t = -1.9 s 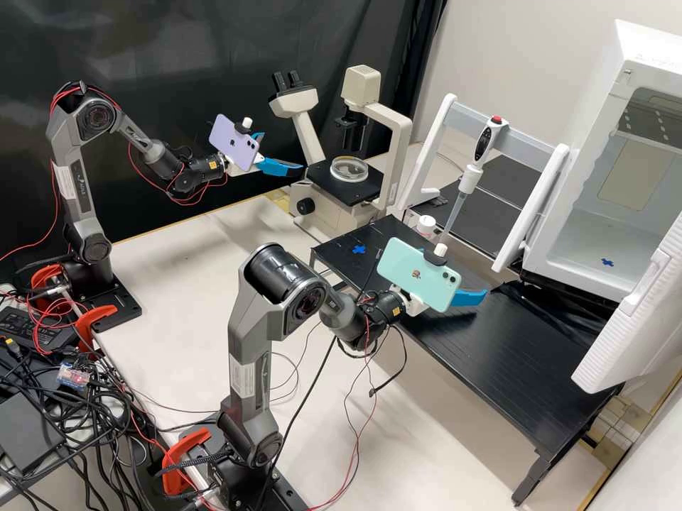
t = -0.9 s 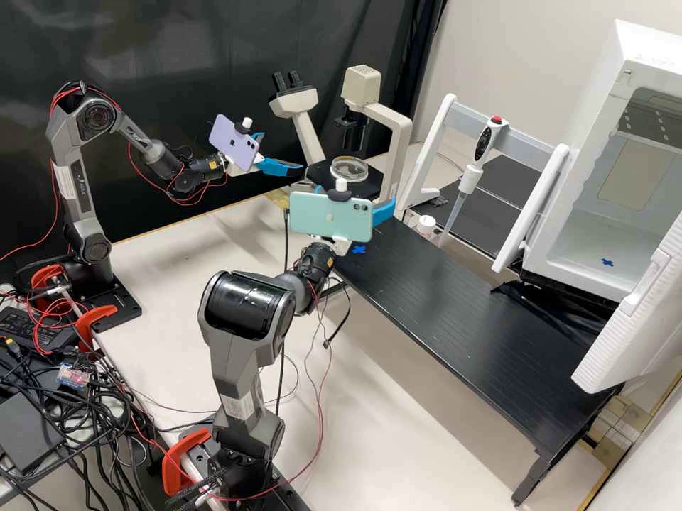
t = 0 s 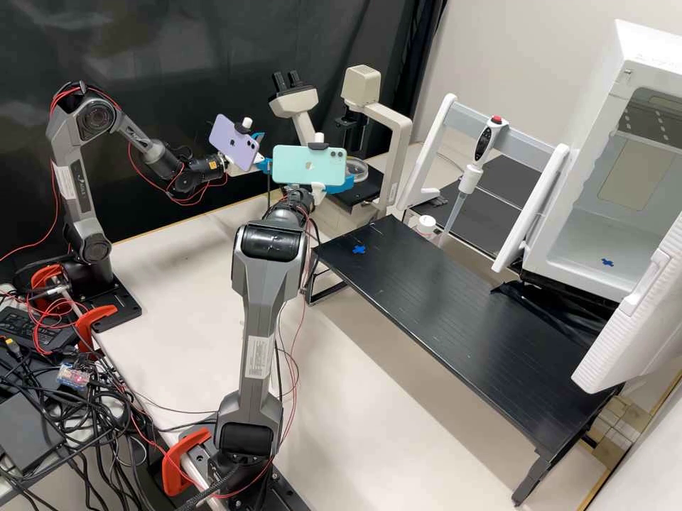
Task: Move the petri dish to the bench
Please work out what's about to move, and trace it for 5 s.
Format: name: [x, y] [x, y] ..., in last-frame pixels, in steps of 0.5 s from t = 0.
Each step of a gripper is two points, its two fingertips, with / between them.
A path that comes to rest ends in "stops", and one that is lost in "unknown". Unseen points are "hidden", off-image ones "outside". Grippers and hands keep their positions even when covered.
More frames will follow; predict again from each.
robot's right gripper: [354, 176]/[296, 167] [372, 183]/[319, 166] [373, 177]/[322, 161] [367, 173]/[316, 160] [369, 181]/[318, 166] [374, 177]/[322, 159] [377, 180]/[327, 163] [372, 181]/[334, 168] stops

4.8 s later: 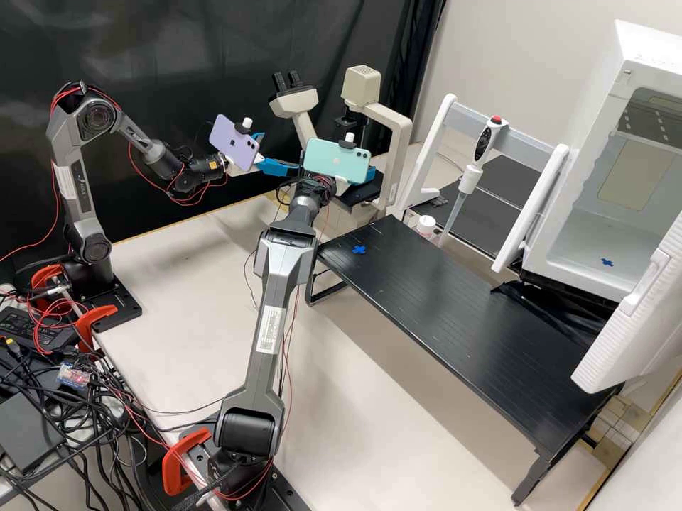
clear round petri dish: [348, 168] [348, 168] [353, 169] [357, 170] [356, 174] [350, 179] [354, 188] [360, 202] [357, 231] [365, 244] [368, 250]
robot's right gripper: [370, 183]/[332, 170] [369, 185]/[331, 173] [377, 185]/[339, 172] [377, 185]/[339, 171] [374, 182]/[335, 166] [369, 185]/[330, 168] [373, 196]/[332, 178] [388, 200]/[345, 182] [377, 240]/[334, 223] [391, 251]/[349, 231] [399, 258]/[345, 232]

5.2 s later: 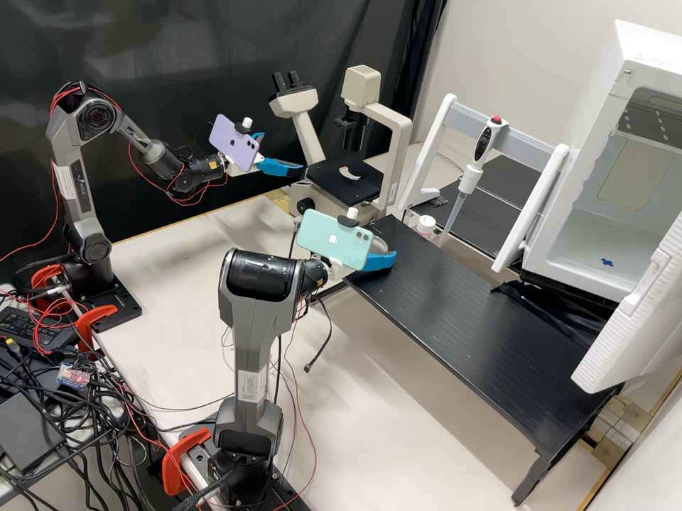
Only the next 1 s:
robot's right gripper: [398, 258]/[345, 232] [396, 256]/[342, 229] [386, 212]/[324, 185]

